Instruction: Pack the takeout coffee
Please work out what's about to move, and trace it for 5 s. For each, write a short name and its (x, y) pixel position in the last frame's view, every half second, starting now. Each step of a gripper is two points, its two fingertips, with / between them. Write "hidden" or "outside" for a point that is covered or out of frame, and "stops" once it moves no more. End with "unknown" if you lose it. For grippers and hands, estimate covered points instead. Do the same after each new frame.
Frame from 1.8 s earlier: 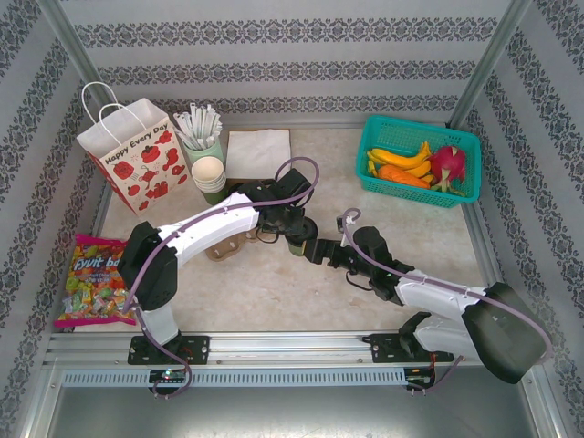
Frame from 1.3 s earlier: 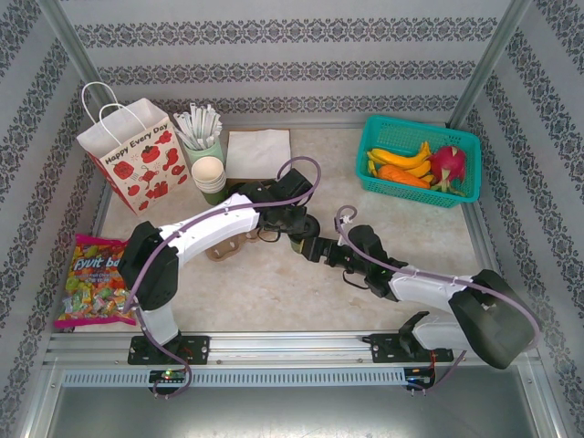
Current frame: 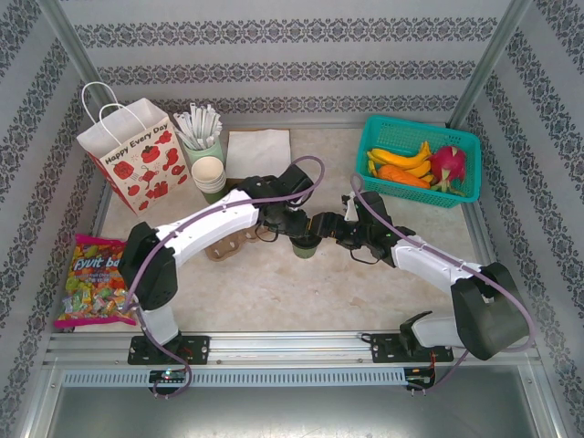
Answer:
green coffee cup with black lid: (306, 239) (307, 239) (308, 238) (307, 236) (307, 234) (307, 232) (307, 230) (309, 226) (318, 202) (314, 174) (309, 164)
robot's left gripper: (290, 229)/(300, 231) (264, 228)/(281, 226) (275, 232)/(291, 227) (276, 238)/(290, 233) (274, 238)/(289, 233) (262, 237)/(285, 229) (245, 228)/(273, 217) (225, 231)/(254, 217) (197, 238)/(225, 220) (190, 243)/(218, 225) (190, 247)/(217, 228)
robot's right gripper: (311, 226)/(328, 234) (312, 229)/(335, 236) (300, 230)/(328, 230) (297, 233)/(326, 232) (299, 235)/(326, 234) (296, 231)/(320, 230) (296, 228)/(320, 228) (299, 223)/(324, 224) (310, 198)/(334, 201) (304, 167)/(327, 171) (298, 157)/(322, 162)

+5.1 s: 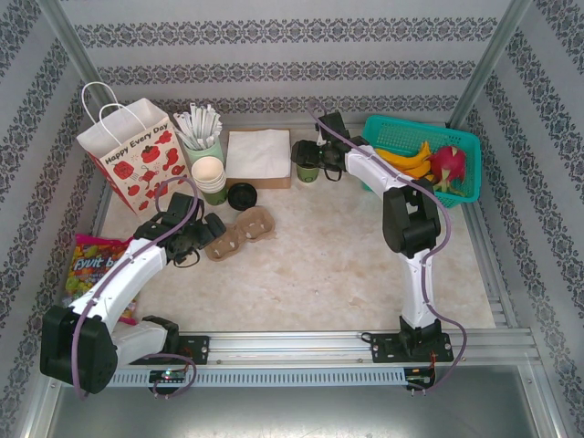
brown cardboard cup carrier: (239, 233) (239, 233) (239, 233) (239, 233) (247, 231) (261, 228) (275, 225) (297, 221) (305, 220) stops
robot's left gripper: (190, 248)/(217, 229) (192, 251)/(220, 233) (194, 253)/(221, 235) (195, 254)/(221, 235) (195, 256)/(222, 238) (200, 252)/(228, 237) (226, 240)/(253, 237) (270, 233)/(295, 238) (235, 214)/(263, 218) (129, 178)/(162, 159) (69, 177)/(93, 147)
robot's right gripper: (298, 157)/(322, 162) (298, 155)/(323, 160) (297, 149)/(322, 155) (301, 148)/(327, 154) (303, 147)/(330, 153) (312, 142)/(341, 147) (314, 194)/(344, 193) (316, 206)/(346, 207) (324, 198)/(355, 202) (324, 194)/(355, 198) (324, 195)/(356, 198)

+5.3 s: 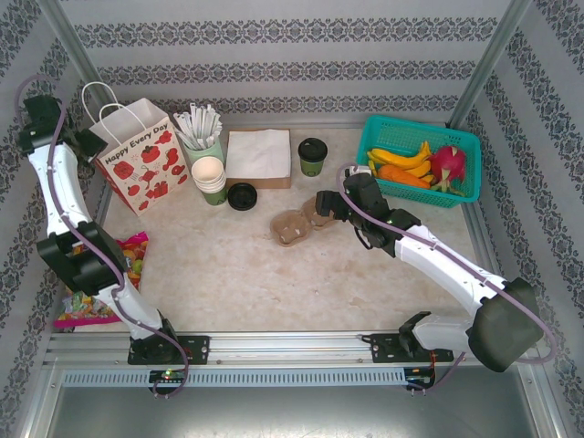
brown cardboard cup carrier: (305, 220) (305, 220) (305, 220) (305, 220) (305, 220) (305, 220) (307, 218) (316, 216) (325, 214) (325, 214) (331, 217)
white paper bag with red prints: (136, 156) (135, 156) (134, 158) (124, 159) (137, 192) (181, 216) (228, 228) (240, 229) (242, 228) stops
robot's left gripper: (78, 171)/(97, 150) (90, 163)/(94, 159) (93, 154)/(93, 154) (77, 145)/(77, 145) (84, 183)/(84, 183) (137, 213)/(137, 212) (187, 219)/(187, 218) (181, 218)/(210, 207) (131, 218)/(166, 198) (141, 244)/(174, 225) (158, 272)/(188, 251)
robot's right gripper: (323, 197)/(355, 199) (320, 201)/(353, 201) (316, 207)/(347, 205) (314, 210)/(346, 207) (311, 214)/(341, 209) (302, 220)/(331, 214) (299, 226)/(319, 220) (303, 224)/(320, 218) (318, 216)/(337, 207) (320, 221)/(334, 212) (327, 220)/(334, 216)

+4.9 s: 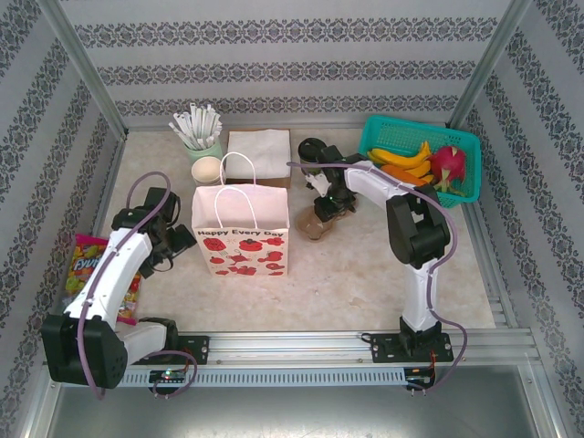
brown cardboard cup carrier: (326, 214) (350, 233) (357, 234) (362, 229) (368, 224) (373, 220) (353, 195) (333, 171) (303, 169) (286, 177) (289, 190)
white paper bag with red prints: (242, 228) (260, 229) (273, 228) stops
robot's left gripper: (154, 267)/(185, 246) (180, 275)/(211, 256) (189, 271)/(219, 253) (179, 256)/(210, 238) (169, 219)/(202, 201) (210, 165)/(242, 170) (252, 144)/(262, 149) (258, 151)/(259, 151) (261, 152)/(262, 152) (261, 152)/(262, 152) (248, 148)/(268, 153)
robot's right gripper: (325, 218)/(332, 213) (345, 236)/(354, 234) (350, 236)/(361, 236) (351, 235)/(360, 235) (357, 234)/(358, 234) (372, 219)/(373, 219) (379, 207)/(380, 207) (352, 172)/(353, 172) (297, 165)/(297, 166) (292, 182)/(293, 183) (294, 192)/(294, 193)

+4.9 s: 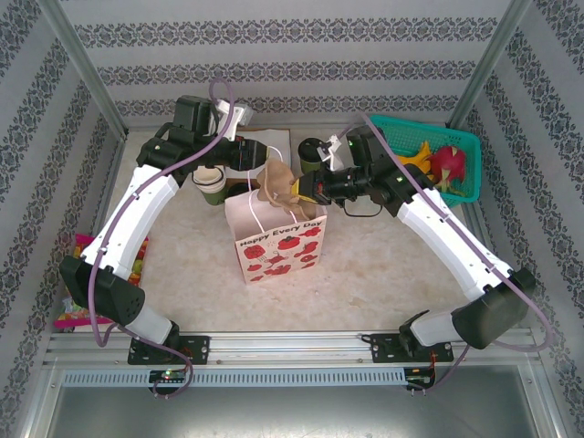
brown cardboard cup carrier: (288, 190) (289, 189) (290, 188) (291, 187) (293, 194) (295, 203) (296, 206) (296, 212) (296, 214) (295, 214) (293, 218)
white paper bag with red prints: (276, 231) (278, 230) (279, 229) (280, 230) (283, 231) (287, 232) (287, 232) (289, 233) (290, 233) (292, 230) (294, 229)
robot's left gripper: (257, 151)/(268, 154) (225, 169)/(248, 178) (250, 193)/(262, 201) (260, 209)/(261, 212) (270, 214)/(271, 220) (276, 214)/(275, 224) (270, 203)/(276, 226) (271, 212)/(280, 234) (276, 201)/(289, 231) (263, 155)/(281, 169) (277, 147)/(286, 154)
robot's right gripper: (294, 193)/(294, 193) (296, 190)/(296, 191) (295, 189)/(296, 189) (299, 188)/(299, 189) (300, 193)/(301, 194) (301, 203)/(302, 204) (303, 206)/(303, 206) (303, 213)/(304, 213) stops

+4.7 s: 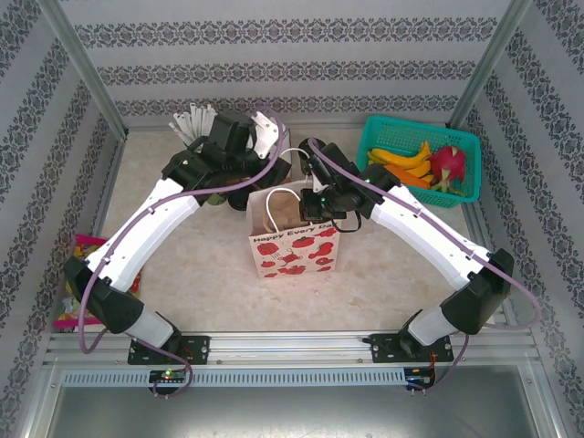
brown cardboard cup carrier: (294, 214) (293, 220) (292, 229) (291, 236) (289, 236) (289, 234) stops
robot's left gripper: (268, 152)/(286, 165) (287, 150)/(287, 150) (285, 150)/(285, 150) (289, 154)/(289, 155) (257, 166)/(275, 180) (250, 209)/(266, 219) (257, 219)/(270, 222) (266, 220)/(266, 220) (255, 238)/(255, 238) (269, 257)/(269, 259) (278, 227)/(280, 251)
robot's right gripper: (304, 213)/(305, 213) (303, 218)/(303, 218) (302, 233)/(302, 233) (298, 239)/(299, 239) (298, 238)/(299, 238) stops

